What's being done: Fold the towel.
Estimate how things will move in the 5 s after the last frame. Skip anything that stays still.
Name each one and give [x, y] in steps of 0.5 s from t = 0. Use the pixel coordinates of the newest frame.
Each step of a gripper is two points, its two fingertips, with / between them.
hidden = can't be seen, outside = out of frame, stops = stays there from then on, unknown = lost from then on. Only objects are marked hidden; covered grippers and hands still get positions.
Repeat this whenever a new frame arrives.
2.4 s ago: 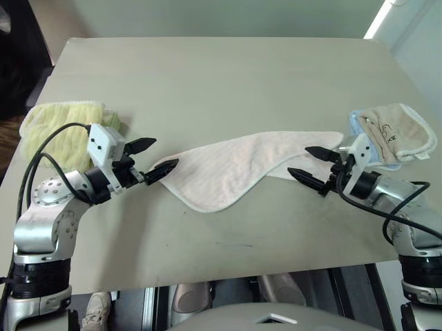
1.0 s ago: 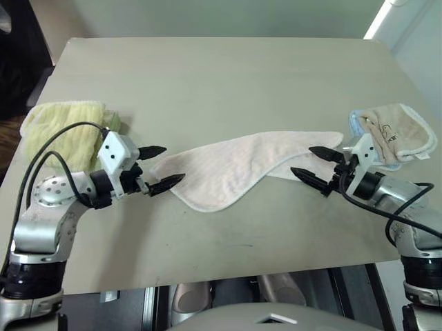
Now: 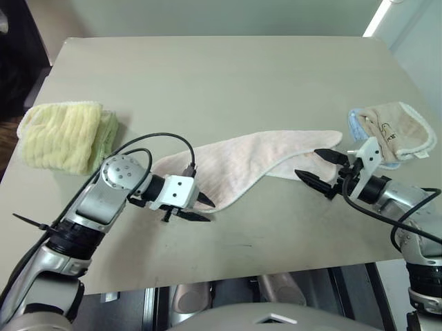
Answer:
left gripper: [215, 206]/[211, 221] [208, 213]/[209, 218] [208, 212]/[209, 217] [190, 201]/[191, 206] [184, 196]/[185, 201] stops
right gripper: [314, 150]/[294, 170] [316, 146]/[296, 166] [316, 146]/[296, 166] [337, 133]/[316, 158] [347, 123]/[328, 152] [338, 121]/[325, 150] [340, 124]/[328, 153] [341, 123]/[330, 152] [346, 123]/[336, 152] [340, 120]/[332, 152] [336, 136]/[335, 147]

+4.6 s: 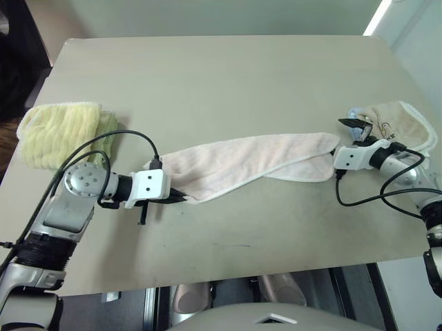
pale pink towel: [241, 163] [243, 163] [247, 126] [243, 103] [237, 139] [232, 161] [233, 164] [233, 168] [229, 153] stops
left gripper: [186, 195]/[187, 200] [186, 196]/[186, 201] [159, 94]/[160, 98] [135, 51]/[138, 54] [132, 117]/[135, 120] [126, 146]/[128, 149] [122, 143]/[125, 146] [131, 156]/[133, 159] [137, 128]/[139, 131] [141, 136]/[147, 143] [126, 106]/[146, 122]
right gripper: [338, 119]/[330, 152] [335, 140]/[336, 146] [363, 98]/[362, 103] [370, 90]/[367, 95] [348, 153]/[345, 158] [345, 186]/[340, 191] [362, 183]/[358, 188] [353, 175]/[349, 181] [332, 137]/[329, 142] [331, 139]/[327, 149] [342, 145]/[329, 160]

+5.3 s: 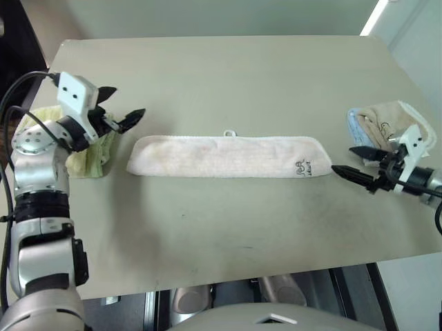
left gripper: [117, 88]/[146, 109] [167, 108]/[187, 134] [180, 110]/[198, 138] [183, 108]/[202, 136] [191, 116]/[209, 143] [202, 130]/[218, 157] [213, 144]/[228, 171] [213, 146]/[227, 173] [208, 151]/[224, 174] [197, 161]/[213, 170] [193, 172]/[202, 165]
right gripper: [348, 149]/[331, 166] [323, 174]/[314, 172] [316, 173]/[309, 157] [326, 163]/[321, 150] [318, 155]/[315, 151] [293, 149]/[289, 150] [268, 143]/[264, 148] [258, 147]/[252, 160] [267, 134]/[257, 151] [274, 135]/[267, 142] [270, 138]/[266, 140]

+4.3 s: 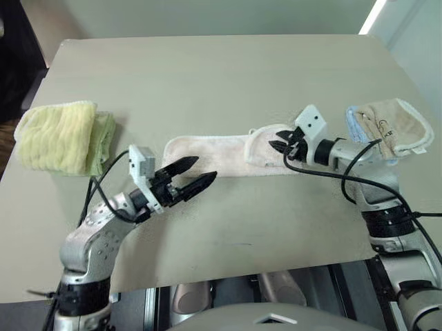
pale pink towel: [235, 154] [235, 154] [235, 154] [231, 155] [228, 155] [231, 155] [235, 154] [245, 154] [256, 153] [261, 156] [261, 157]
left gripper: [199, 157]/[218, 172] [195, 168]/[206, 167] [187, 171]/[193, 156] [177, 174]/[182, 159] [169, 176]/[174, 160] [168, 173]/[172, 159] [177, 167]/[179, 160] [223, 159]/[225, 156] [270, 150]/[272, 151] [289, 150]/[292, 153] [271, 152]/[274, 154]
right gripper: [276, 134]/[268, 142] [271, 136]/[266, 141] [264, 132]/[262, 134] [266, 123]/[264, 125] [268, 117]/[265, 119] [266, 127]/[263, 129] [267, 144]/[265, 146] [285, 144]/[283, 146] [303, 145]/[301, 147] [313, 145]/[310, 147] [290, 151]/[288, 153]

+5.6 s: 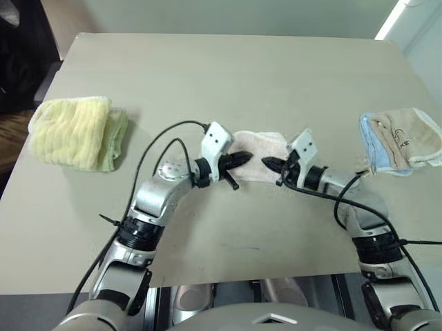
pale pink towel: [261, 157] [261, 157] [261, 157] [263, 157] [269, 158] [263, 147] [174, 85] [81, 49] [67, 76] [53, 117] [58, 127]
left gripper: [250, 154]/[253, 155] [238, 137]/[240, 138] [229, 140]/[233, 137] [232, 154]/[240, 148] [248, 168]/[260, 160] [245, 151]/[249, 146] [163, 85]/[164, 79] [70, 49]/[68, 42] [56, 77]/[54, 71] [46, 128]/[46, 121] [95, 175]/[108, 169]
right gripper: [264, 158]/[261, 160] [278, 147]/[276, 149] [292, 139]/[289, 141] [299, 135]/[297, 137] [300, 133]/[298, 135] [306, 128]/[303, 130] [315, 120]/[312, 122] [310, 119]/[307, 121] [305, 118]/[302, 120] [304, 119]/[301, 122] [302, 123]/[299, 125]

